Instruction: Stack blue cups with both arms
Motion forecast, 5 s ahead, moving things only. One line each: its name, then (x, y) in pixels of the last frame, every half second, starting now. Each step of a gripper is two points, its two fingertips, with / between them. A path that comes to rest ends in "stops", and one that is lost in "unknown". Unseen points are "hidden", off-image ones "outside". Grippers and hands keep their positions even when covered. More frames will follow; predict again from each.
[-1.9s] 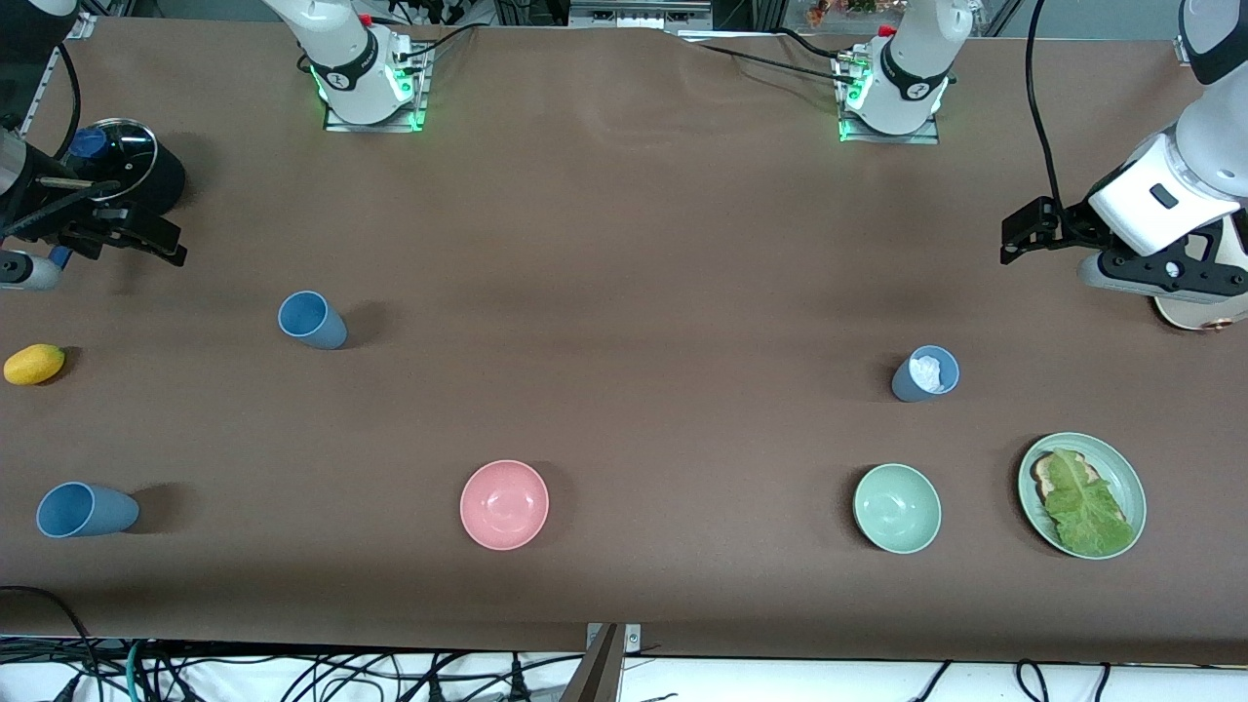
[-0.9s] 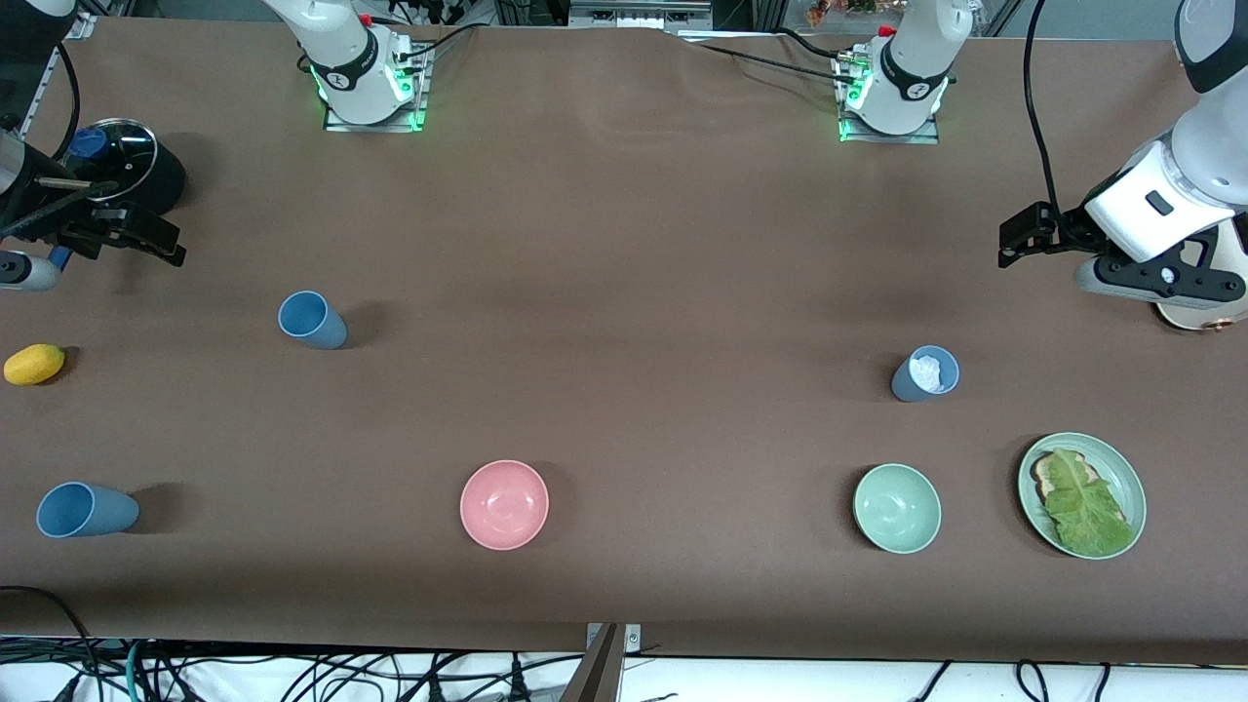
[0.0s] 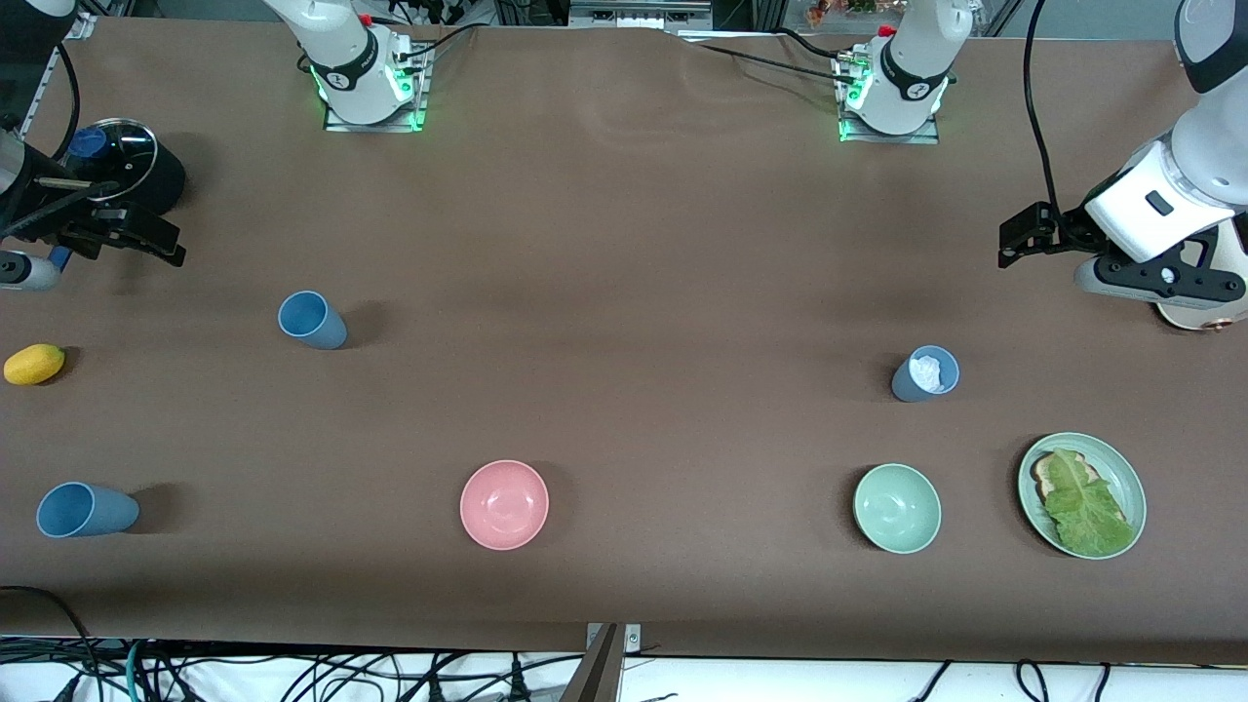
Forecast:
blue cup: (312, 320) (312, 320) (312, 320) (312, 320) (312, 320) (312, 320) (312, 320) (312, 320) (308, 320) (331, 319) (376, 318)
blue cup with white inside: (926, 372) (926, 372) (926, 372) (926, 372) (926, 372) (926, 372) (918, 374) (906, 376) (807, 356) (727, 339) (690, 331)
robot's left gripper: (1003, 259)/(1079, 271) (1004, 259)/(1079, 271) (1003, 260)/(1078, 272) (995, 258)/(1067, 270) (984, 332)/(1050, 342) (934, 373)/(991, 383) (923, 370)/(962, 379) (938, 379)/(941, 380) (834, 365)/(836, 366) (712, 331)/(715, 331) (686, 328)/(705, 325)
robot's right gripper: (101, 252)/(178, 259) (101, 252)/(178, 259) (101, 252)/(178, 259) (110, 264)/(187, 269) (166, 315)/(231, 319) (224, 336)/(281, 339) (244, 323)/(297, 325) (260, 318)/(305, 319) (283, 318)/(288, 319) (274, 321)/(276, 322) (321, 320)/(324, 320)

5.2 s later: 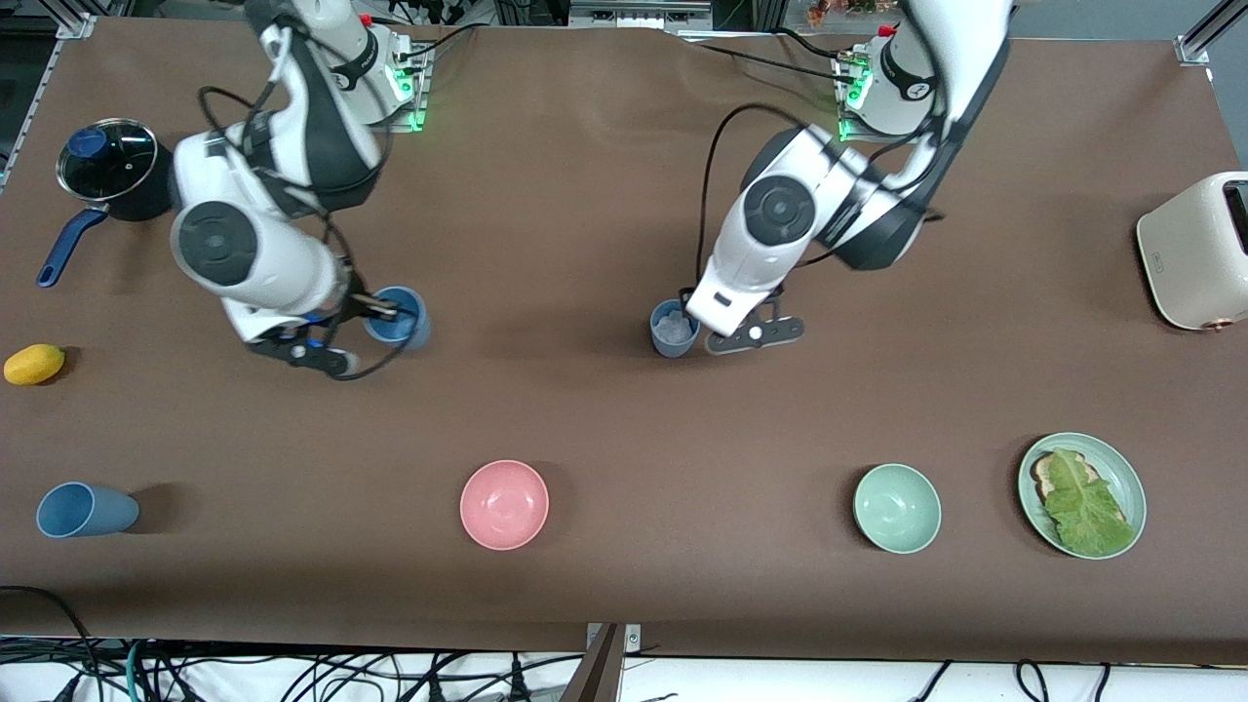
blue cup: (398, 318) (526, 306) (628, 306) (651, 309) (671, 312) stops
robot's left gripper: (697, 312)/(736, 306) (806, 291)/(870, 292) (912, 256)/(982, 270) (1005, 246)/(1076, 263) (1003, 238)/(1077, 258) stops
robot's right gripper: (370, 312)/(373, 313) (507, 296)/(510, 297) (610, 293)/(613, 295) (648, 295)/(650, 296) (655, 296)/(657, 298) (656, 298)/(659, 300) (661, 293)/(663, 295) (649, 289)/(670, 307) (620, 287)/(666, 320) (549, 290)/(601, 321) (444, 297)/(506, 318)

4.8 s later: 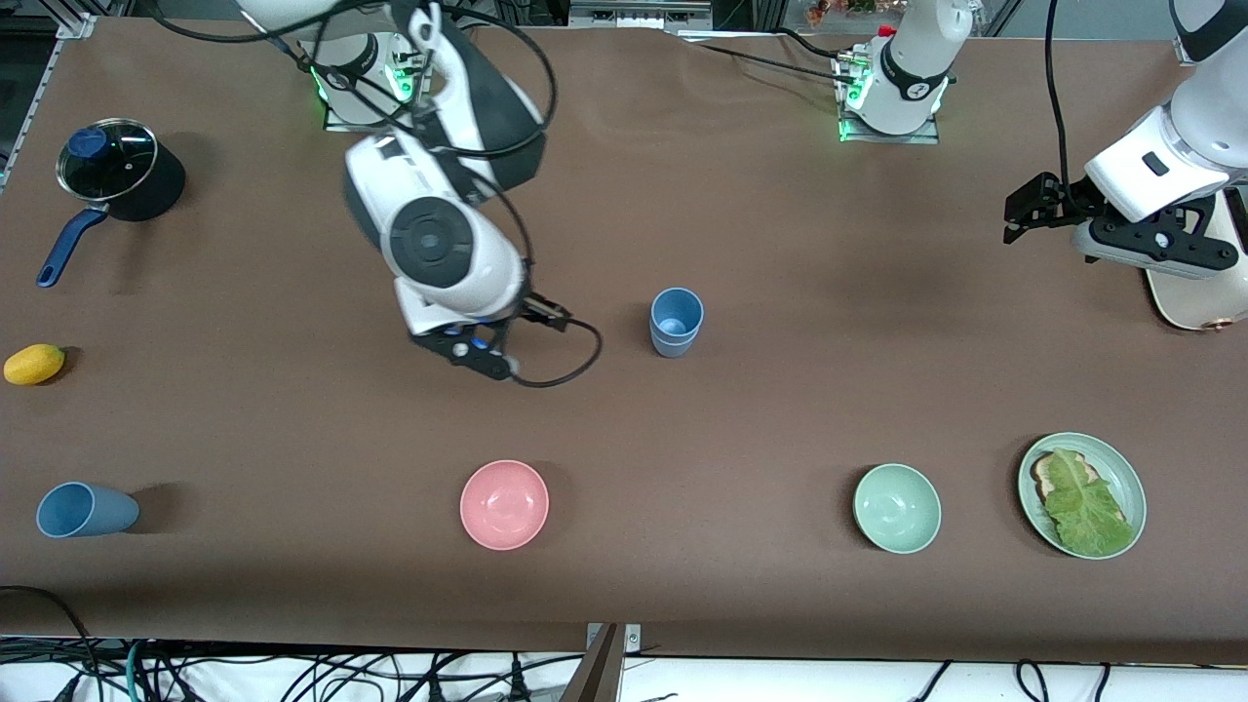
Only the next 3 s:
robot's right gripper: (491, 293)/(548, 319) (366, 289)/(430, 307) (204, 260)/(272, 270) (127, 221)/(202, 220) (112, 246)/(188, 249) (104, 257)/(181, 260) (112, 262)/(188, 265)

